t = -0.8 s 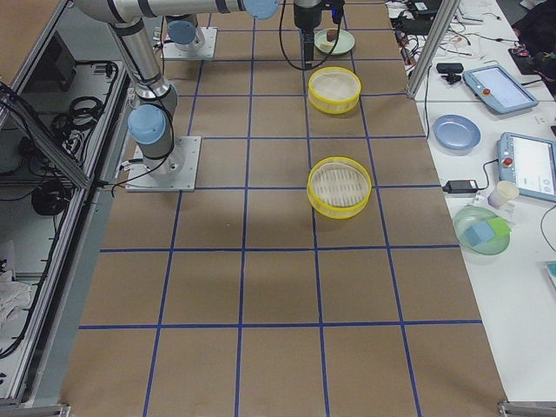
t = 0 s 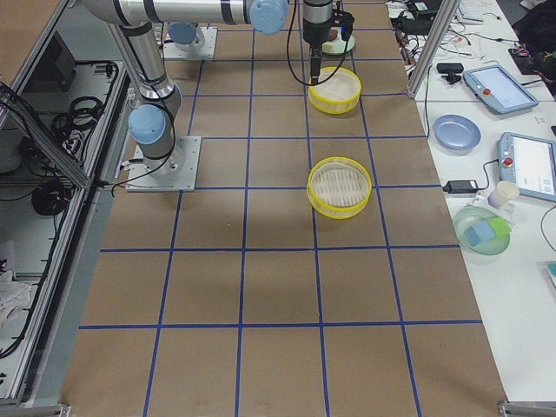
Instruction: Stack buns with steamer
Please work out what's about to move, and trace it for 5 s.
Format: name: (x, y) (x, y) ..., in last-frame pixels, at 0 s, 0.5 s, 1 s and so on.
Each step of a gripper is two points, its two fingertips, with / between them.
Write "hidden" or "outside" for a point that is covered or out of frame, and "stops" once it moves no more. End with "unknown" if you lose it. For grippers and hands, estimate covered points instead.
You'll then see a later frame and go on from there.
yellow steamer basket: (339, 187) (339, 187) (339, 187) (339, 187) (338, 187) (337, 187) (338, 178) (339, 169) (339, 146) (339, 125) (340, 104)
white bun: (331, 43) (331, 43) (331, 43) (331, 43) (332, 41) (333, 38) (339, 49) (346, 60) (339, 67) hidden hidden
left gripper: (314, 85)/(314, 80) (330, 134)/(331, 129) (345, 183)/(348, 177) (350, 209)/(354, 203) (349, 215)/(351, 210) (345, 215)/(347, 212) (344, 204)/(346, 202) (344, 194)/(346, 191) (342, 170)/(343, 167) (339, 146)/(341, 144) (337, 123)/(338, 121)
right gripper: outside outside (329, 27)/(329, 23) (330, 38)/(330, 33) (331, 41)/(332, 37) (333, 38)/(334, 35) (339, 49)/(340, 45) (345, 60)/(345, 56) (342, 66)/(337, 65) outside outside

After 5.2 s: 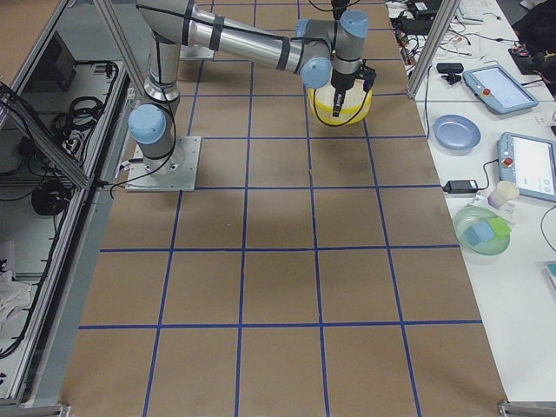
yellow steamer basket: (340, 98) (339, 88) (338, 79) (338, 75) (337, 76) stops
left gripper: (336, 116)/(337, 114) (333, 106)/(334, 103) (331, 95)/(332, 92) (329, 90)/(330, 87) (328, 92)/(329, 89) (328, 94)/(329, 90) (328, 93)/(328, 88) (328, 88)/(328, 83) (328, 83)/(328, 78) (324, 79)/(324, 74) (317, 76)/(317, 70)

